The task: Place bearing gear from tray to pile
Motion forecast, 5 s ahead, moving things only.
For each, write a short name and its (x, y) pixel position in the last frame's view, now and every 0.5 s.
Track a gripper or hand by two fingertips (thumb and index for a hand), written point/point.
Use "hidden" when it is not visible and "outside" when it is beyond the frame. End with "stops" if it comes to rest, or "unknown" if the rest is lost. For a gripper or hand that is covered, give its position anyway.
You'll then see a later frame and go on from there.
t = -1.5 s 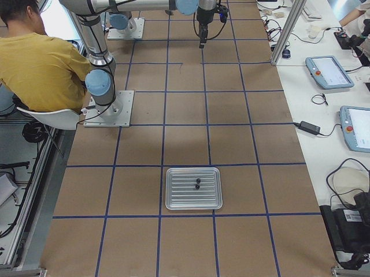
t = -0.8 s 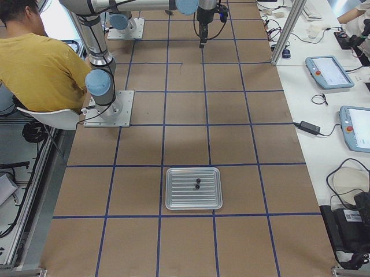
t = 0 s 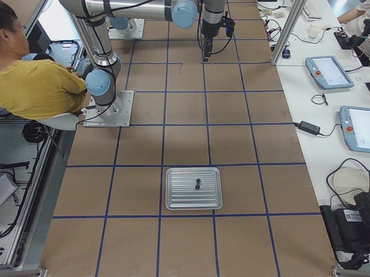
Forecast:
robot's right gripper: (205, 48)/(205, 60) (214, 81)/(211, 95) (212, 129)/(209, 146) (206, 162)/(207, 179) (203, 171)/(204, 189) (199, 173)/(201, 191) (198, 175)/(206, 191) (197, 176)/(207, 191) (197, 178)/(204, 188) (197, 178)/(202, 186) (198, 180)/(201, 184)

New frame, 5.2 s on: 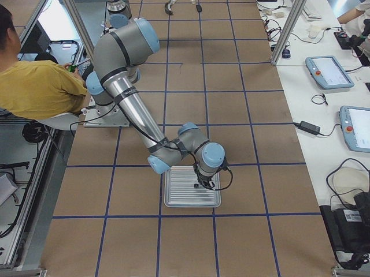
small black bearing gear: hidden hidden hidden (216, 79) (204, 62) (199, 57) (195, 54) hidden hidden hidden (195, 54)
hand on the left: (65, 66)/(69, 64) (60, 59)/(63, 56) (55, 52)/(57, 48) (50, 45)/(51, 41) outside outside (10, 32)/(8, 25) (4, 34)/(2, 28) (9, 35)/(8, 29) (17, 37)/(16, 31) (24, 39)/(24, 32)
robot's left gripper: outside outside outside outside outside outside/(196, 2) outside/(199, 5) outside/(200, 6) (202, 10)/(202, 18) (205, 28)/(204, 36) (202, 40)/(199, 48)
robot's right gripper: (200, 179)/(203, 183) (217, 156)/(220, 160) (222, 112)/(224, 116) (215, 79)/(216, 82) (203, 59)/(203, 62) (197, 53)/(196, 55) (196, 50)/(195, 55) (207, 51)/(203, 61) (214, 56)/(212, 67) (225, 58)/(224, 71) (230, 66)/(231, 80)

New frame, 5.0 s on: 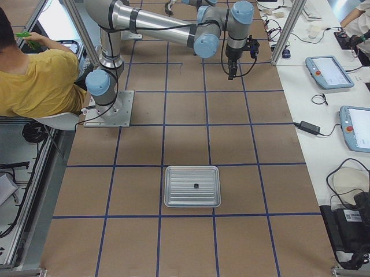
small black bearing gear: (195, 54) hidden hidden hidden hidden (195, 54) hidden hidden hidden (187, 3) (187, 4)
small black bearing gear: (196, 186) (196, 186) (196, 186) (196, 186) (196, 186) (196, 186) (196, 186) (196, 186) (196, 186) (197, 187) (206, 171)
hand on the left: (24, 39)/(24, 32) (25, 37)/(25, 31) (25, 36)/(25, 31) (25, 37)/(25, 31) (25, 37)/(25, 31) (25, 37)/(26, 31) (25, 37)/(26, 31) (25, 38)/(26, 32) (18, 35)/(19, 29) (5, 30)/(5, 24) outside
robot's left gripper: (202, 40)/(199, 48) (198, 47)/(195, 54) (196, 49)/(193, 56) (195, 51)/(193, 56) (195, 53)/(194, 55) (199, 46)/(199, 48) (205, 17)/(205, 18) (199, 0)/(200, 2) (191, 1)/(191, 2) (186, 2)/(187, 4) (186, 4)/(186, 5)
robot's right gripper: (230, 65)/(231, 79) (229, 80)/(231, 95) (221, 118)/(223, 135) (209, 151)/(211, 168) (202, 166)/(203, 183) (199, 170)/(200, 186) (199, 175)/(199, 185) (198, 176)/(199, 187) (197, 177)/(198, 188) (197, 178)/(197, 189) (197, 182)/(197, 186)

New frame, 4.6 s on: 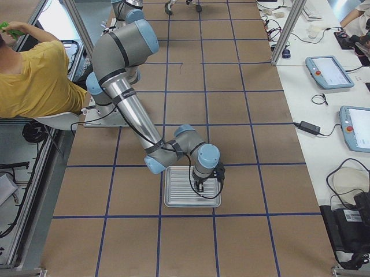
small black bearing gear: (197, 188) (207, 169) (216, 150) (226, 131) (214, 104) (202, 77) (196, 63) hidden hidden hidden hidden
robot's left gripper: (186, 2)/(186, 4) (185, 4)/(186, 5) (185, 2)/(186, 6) outside/(189, 4) outside/(197, 2) outside outside/(208, 4) (208, 3)/(210, 10) (209, 5)/(210, 12) (206, 18)/(206, 25) (198, 36)/(196, 43)
robot's right gripper: (196, 178)/(197, 189) (197, 182)/(197, 186) (210, 170)/(211, 174) (225, 130)/(225, 134) (218, 87)/(217, 90) (201, 65)/(200, 68) (193, 55)/(192, 58) (189, 48)/(187, 51) (202, 49)/(198, 60) (214, 65)/(212, 78) (211, 68)/(208, 81)

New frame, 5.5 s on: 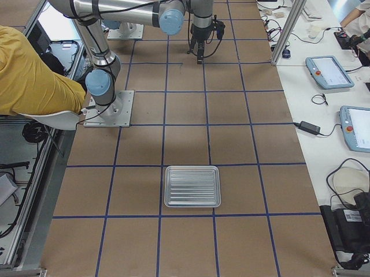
hand on the left: outside outside outside outside (1, 25)/(2, 19) (10, 23)/(12, 18) (24, 21)/(28, 17) (38, 18)/(44, 16) (46, 21)/(51, 19) (54, 26)/(57, 23) (58, 29)/(61, 26)
robot's left gripper: (193, 44)/(191, 51) (191, 46)/(189, 53) (190, 48)/(189, 54) (189, 50)/(188, 52) (195, 41)/(195, 43) (203, 12)/(203, 14) (193, 1)/(193, 3) (187, 5)/(188, 7) stops
robot's right gripper: (200, 52)/(199, 64) (207, 43)/(209, 55) stops

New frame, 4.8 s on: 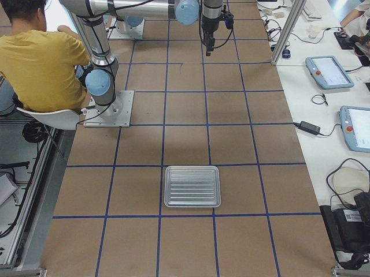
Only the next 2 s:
robot's left gripper: (186, 5)/(186, 7) (186, 1)/(188, 6) outside outside outside

